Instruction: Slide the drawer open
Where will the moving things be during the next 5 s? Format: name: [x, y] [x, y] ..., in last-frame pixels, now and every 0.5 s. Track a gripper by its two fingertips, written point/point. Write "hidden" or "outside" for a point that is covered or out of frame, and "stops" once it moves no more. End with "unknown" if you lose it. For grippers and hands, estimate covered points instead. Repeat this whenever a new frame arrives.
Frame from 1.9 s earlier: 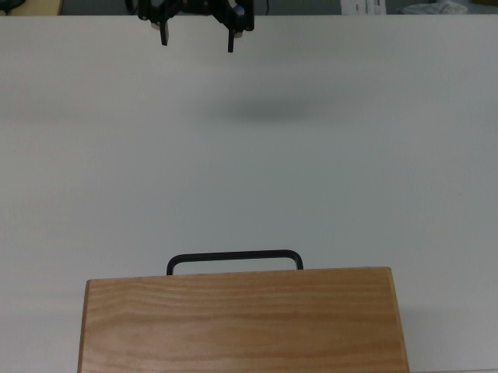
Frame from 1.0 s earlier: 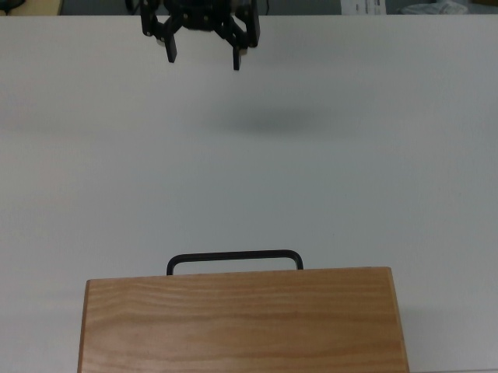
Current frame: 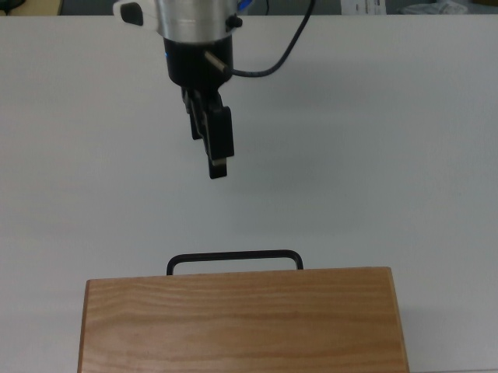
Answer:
wooden drawer with black handle: [243, 357] [243, 357] [243, 357] [243, 357] [241, 337] [239, 308] [236, 270] [233, 242] [231, 221] [231, 208] [233, 198]
gripper: [196, 138]/[212, 174] [212, 191]/[227, 227] [212, 229]/[226, 268] [222, 254]/[231, 277] [224, 261]/[226, 265] [223, 225]/[225, 229] [221, 186]/[223, 190] [217, 158]/[219, 161] [216, 138]/[218, 141] [216, 124]/[218, 127] [214, 110]/[221, 120]

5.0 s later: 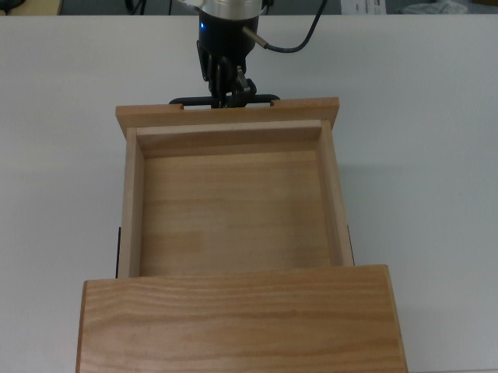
wooden drawer with black handle: [233, 197] [235, 200] [233, 198] [237, 196] [240, 201] [241, 209] stops
gripper: [215, 113]/[221, 121] [203, 93]/[223, 121] [197, 86]/[222, 119] [198, 83]/[224, 115] [209, 87]/[232, 119] [216, 78]/[239, 108] [226, 70]/[259, 97] [224, 39]/[276, 55] [215, 33]/[269, 37] [204, 35]/[259, 37] [200, 35]/[255, 36]

